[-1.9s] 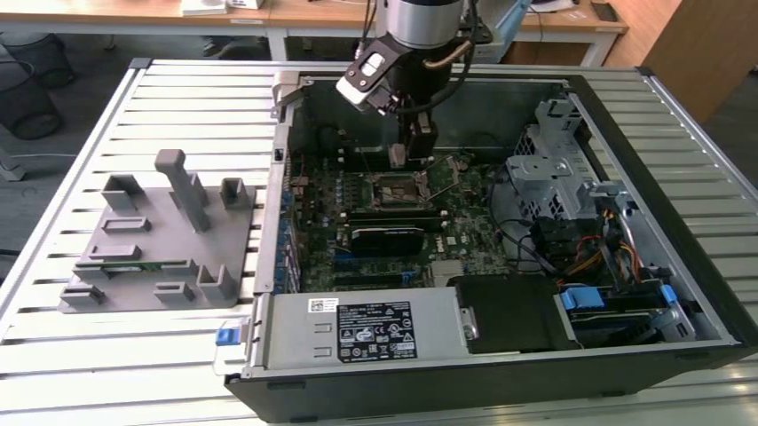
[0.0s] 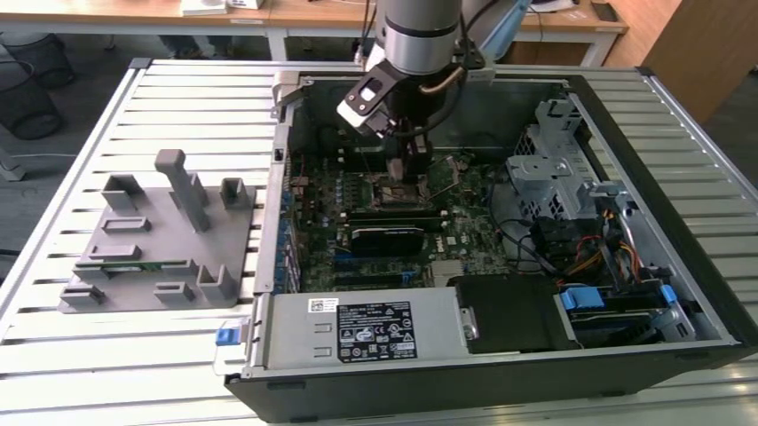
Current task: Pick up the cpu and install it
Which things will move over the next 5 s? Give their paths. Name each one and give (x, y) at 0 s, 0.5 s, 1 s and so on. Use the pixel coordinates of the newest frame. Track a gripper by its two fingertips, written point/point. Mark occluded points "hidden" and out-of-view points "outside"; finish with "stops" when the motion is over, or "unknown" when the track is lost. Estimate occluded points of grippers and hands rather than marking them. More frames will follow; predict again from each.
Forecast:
silver square CPU: (403, 168) (402, 170) (402, 173) (400, 175) (400, 178) (399, 181) (398, 183) stops
gripper: (408, 186)/(403, 165) (407, 189)/(402, 168) (407, 192)/(402, 170) (405, 192)/(400, 171) (402, 195)/(398, 174) (401, 197)/(397, 177) (400, 199)/(396, 179) stops

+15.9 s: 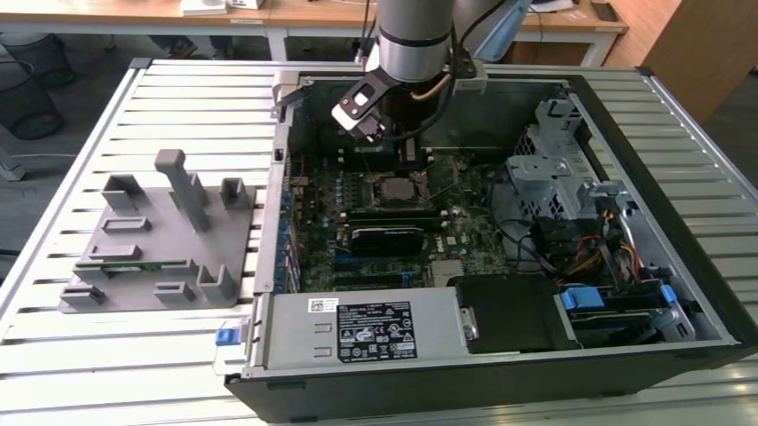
gripper: (400, 179)/(400, 179) (401, 176)/(401, 175) (401, 172)/(401, 172) (402, 168)/(402, 168) (402, 163)/(402, 162) (404, 154)/(404, 154) (405, 147)/(405, 147) (406, 149)/(406, 149) (408, 152)/(408, 151) (416, 152)/(416, 152) (420, 157)/(420, 157)

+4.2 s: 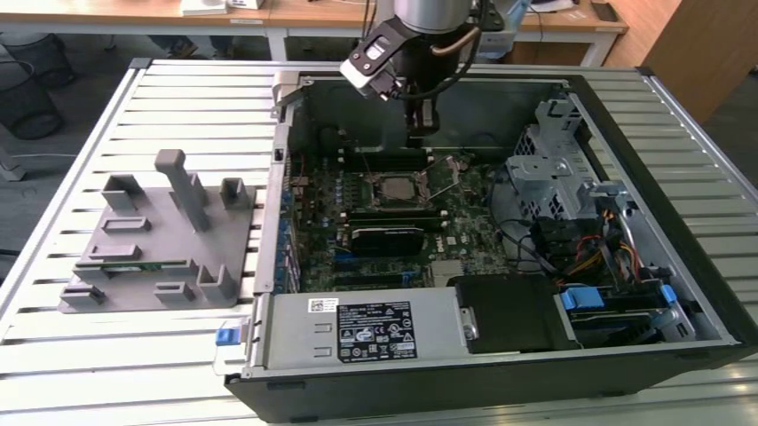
gripper: (411, 151)/(411, 151) (418, 154)/(418, 154) (424, 158)/(424, 157) (430, 159)/(430, 159) (436, 161)/(436, 161) (442, 162)/(441, 162) (446, 163)/(446, 162) (453, 164)/(453, 163) (456, 164)/(456, 164) stops

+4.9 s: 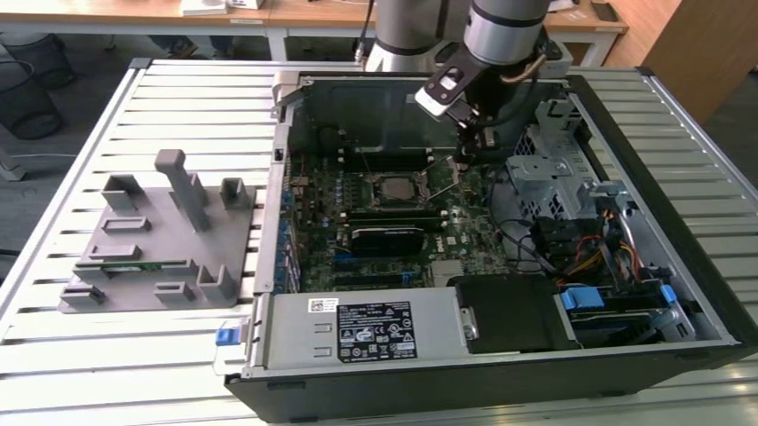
gripper: (461, 166)/(460, 165) (462, 167)/(462, 166) (465, 168)/(465, 167) (466, 169)/(466, 169) (465, 173)/(465, 172) (461, 173)/(461, 173) (455, 172)/(455, 171) (451, 170)/(451, 169) (446, 169)/(446, 169) stops

